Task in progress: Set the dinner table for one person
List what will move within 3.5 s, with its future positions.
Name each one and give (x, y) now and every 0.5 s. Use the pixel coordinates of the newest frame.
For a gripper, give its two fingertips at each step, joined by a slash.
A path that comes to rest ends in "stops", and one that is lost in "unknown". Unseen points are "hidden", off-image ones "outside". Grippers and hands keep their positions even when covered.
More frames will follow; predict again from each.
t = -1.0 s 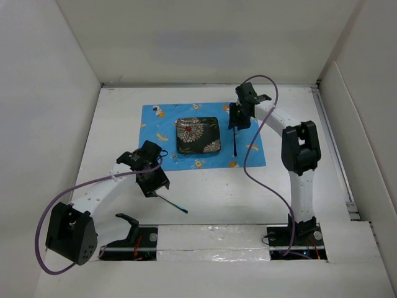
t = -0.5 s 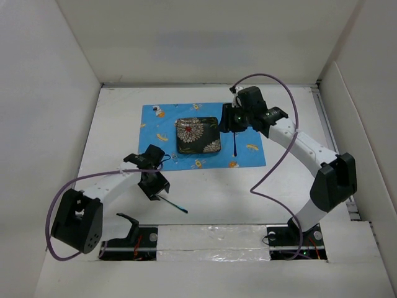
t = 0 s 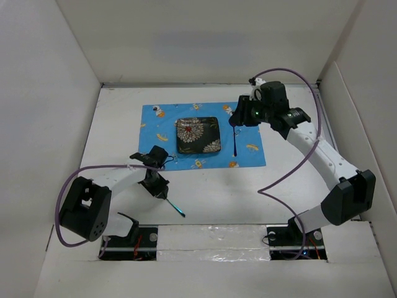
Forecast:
iridescent teal fork: (169, 202) (174, 164) (168, 139) (161, 135) (165, 139) stops
robot's left gripper: (164, 198)/(165, 196) (169, 166)/(171, 165) (166, 131)/(168, 131) (162, 129)/(164, 129) (165, 137)/(167, 138) (164, 135)/(167, 136) (157, 125)/(172, 125) (115, 75)/(139, 64)
robot's right gripper: (229, 120)/(236, 120) (232, 121)/(238, 121) (235, 127)/(242, 127) (239, 131)/(245, 131) (236, 133)/(243, 133) (234, 135)/(243, 135) (240, 129)/(240, 129) (303, 64)/(312, 66)

